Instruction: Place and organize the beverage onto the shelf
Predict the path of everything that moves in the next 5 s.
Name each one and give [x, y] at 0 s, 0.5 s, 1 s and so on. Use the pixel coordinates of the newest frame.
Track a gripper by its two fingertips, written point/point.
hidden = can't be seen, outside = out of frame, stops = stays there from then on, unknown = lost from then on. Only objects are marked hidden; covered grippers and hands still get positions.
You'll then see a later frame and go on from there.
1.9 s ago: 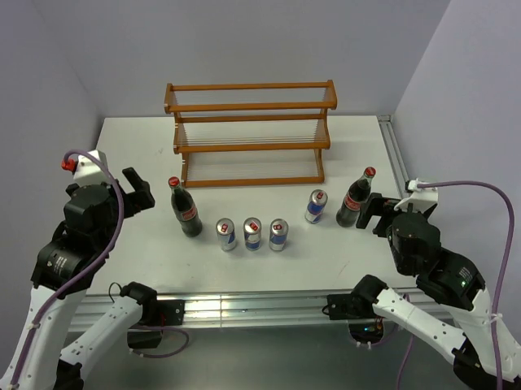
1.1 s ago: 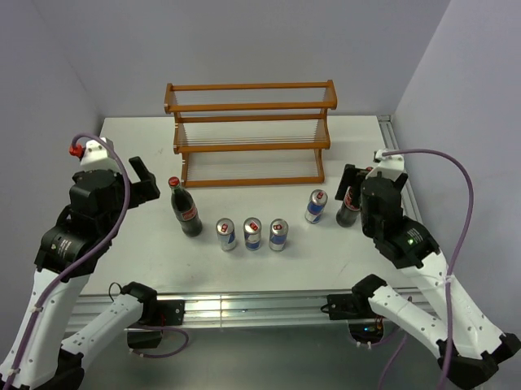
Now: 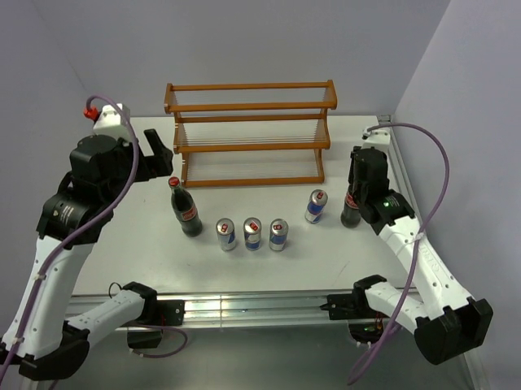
glass Coca-Cola bottle: [357, 197] [357, 168] [339, 144] [316, 158] [300, 165] [296, 168] [296, 168] [292, 163] [282, 155] [238, 100] [200, 63]
robot's left gripper: [136, 156]/[171, 152] [171, 135]/[203, 138] [250, 135]/[278, 153] [281, 148]/[302, 176] [287, 159]/[305, 186] [290, 164]/[303, 183] [290, 165]/[305, 184] [283, 156]/[301, 173] [274, 147]/[293, 161] [233, 89]/[256, 97] [189, 62]/[212, 64]
robot's right gripper: [361, 164]/[371, 166] [360, 136]/[371, 137] [342, 106]/[355, 105] [313, 120]/[325, 116] [284, 134]/[296, 129] [284, 134]/[296, 129] [285, 136]/[297, 130] [279, 124]/[311, 115] [307, 121]/[346, 114] [328, 141]/[366, 137] [323, 162]/[358, 159]

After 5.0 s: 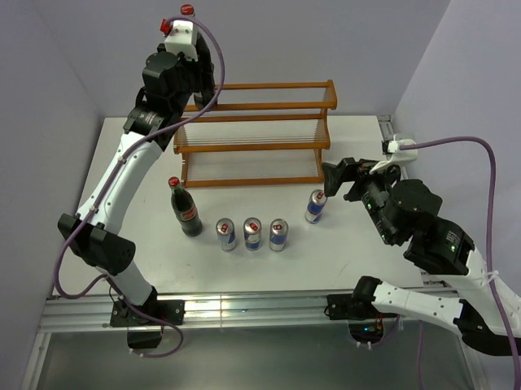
glass Coca-Cola bottle: [199, 63] [191, 57] [186, 54] [183, 57] [175, 58] stops
robot's left gripper: [189, 62]/[212, 64] [179, 55]/[202, 57] [175, 52]/[198, 54] [171, 54]/[194, 57] [165, 57]/[188, 59] [163, 58]/[186, 59] [154, 43]/[185, 44] [143, 39]/[180, 40] [121, 88]/[156, 78] [156, 176]/[191, 171] [162, 195]/[194, 190]
robot's right gripper: [323, 162]/[358, 159] [326, 163]/[361, 161] [323, 163]/[357, 161] [317, 163]/[351, 159] [314, 161]/[347, 158] [311, 163]/[345, 159] [311, 163]/[344, 159] [308, 163]/[341, 158] [263, 180]/[290, 166] [255, 189]/[280, 176] [253, 196]/[277, 180]

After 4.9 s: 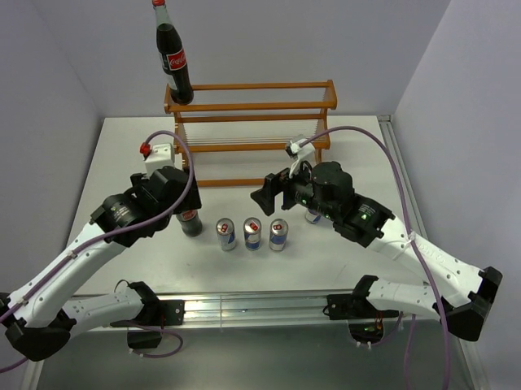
glass Coca-Cola bottle: [185, 210] [187, 208] [185, 205] [180, 197] [178, 183] [178, 184] [183, 195] [197, 166] [217, 82] [226, 80] [231, 78]
robot's left gripper: [160, 197]/[193, 193] [171, 187]/[189, 183] [175, 185]/[185, 184] [168, 173]/[179, 172] [165, 155]/[177, 155] [168, 153]/[179, 153] [140, 136]/[181, 134] [116, 149]/[153, 138] [136, 180]/[170, 173] [137, 181]/[172, 173] [140, 181]/[175, 175]
robot's right gripper: [252, 193]/[277, 178] [255, 197]/[278, 181] [251, 198]/[274, 180] [217, 210]/[231, 184] [175, 204]/[190, 176] [169, 197]/[180, 176] [172, 206]/[183, 186] [185, 179]/[198, 163] [202, 92]/[221, 80] [212, 87]/[231, 77] [217, 85]/[236, 77]

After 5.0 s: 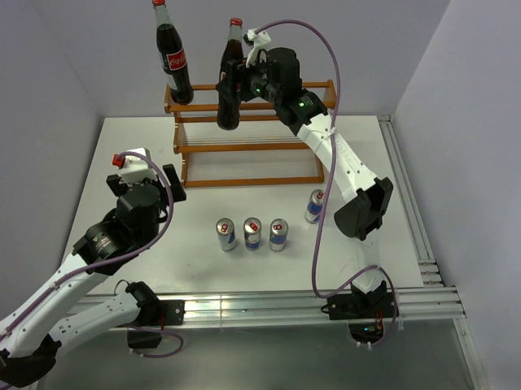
glass Coca-Cola bottle: [231, 78] [236, 71] [238, 65] [240, 58] [242, 54] [234, 56] [219, 61] stops
robot's right gripper: [218, 85]/[236, 77] [222, 77]/[240, 71] [221, 72]/[239, 66] [227, 61]/[245, 55] [227, 58]/[246, 49] [219, 64]/[237, 53] [205, 70]/[223, 57] [203, 67]/[221, 54] stops

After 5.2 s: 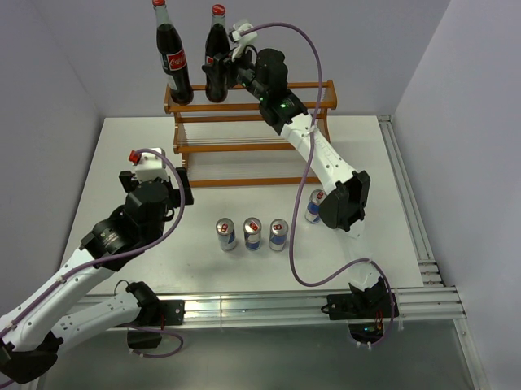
glass Coca-Cola bottle: [217, 58] [221, 57] [232, 56] [233, 56] [229, 55] [223, 54] [219, 55] stops
robot's left gripper: [150, 181]/[185, 179] [151, 182]/[186, 180] [152, 182]/[187, 180] [153, 182]/[187, 181] [153, 183]/[188, 181] [154, 183]/[188, 181] [153, 183]/[187, 181] [152, 183]/[187, 181] [152, 183]/[187, 181] [155, 177]/[190, 171] [199, 208]/[232, 208]
robot's right gripper: [202, 66]/[220, 54] [208, 65]/[227, 54] [218, 65]/[238, 55] [218, 65]/[238, 55] [215, 65]/[237, 54] [212, 66]/[233, 55] [209, 66]/[228, 56] [204, 71]/[226, 59] [209, 80]/[236, 66] [248, 104]/[279, 95] [278, 168]/[306, 162]

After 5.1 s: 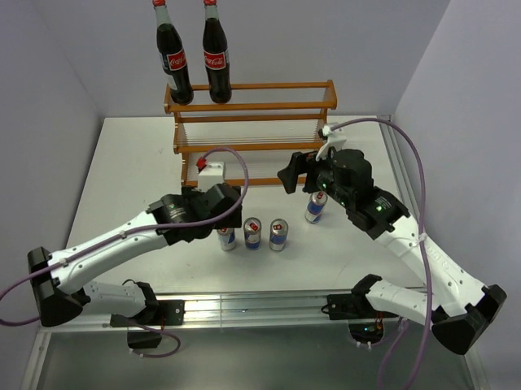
blue and silver can: [226, 234] [224, 232] [221, 230] [218, 228] [215, 231] [213, 240] [211, 235] [213, 216] [252, 136] [253, 80] [251, 71]
robot's left gripper: [202, 213]/[234, 213] [207, 226]/[235, 227] [215, 224]/[232, 224] [207, 218]/[225, 220] [204, 217]/[220, 225] [204, 224]/[218, 234] [197, 208]/[223, 223] [157, 174]/[193, 173] [133, 186]/[166, 176] [140, 185]/[173, 178] [144, 185]/[177, 179]
robot's right gripper: [279, 173]/[306, 166] [276, 185]/[301, 176] [272, 189]/[295, 178] [256, 222]/[266, 199] [226, 240]/[227, 215] [210, 248]/[208, 230] [208, 247]/[207, 229] [210, 219]/[216, 202] [245, 132]/[261, 124] [245, 77]/[261, 70] [240, 69]/[256, 62]

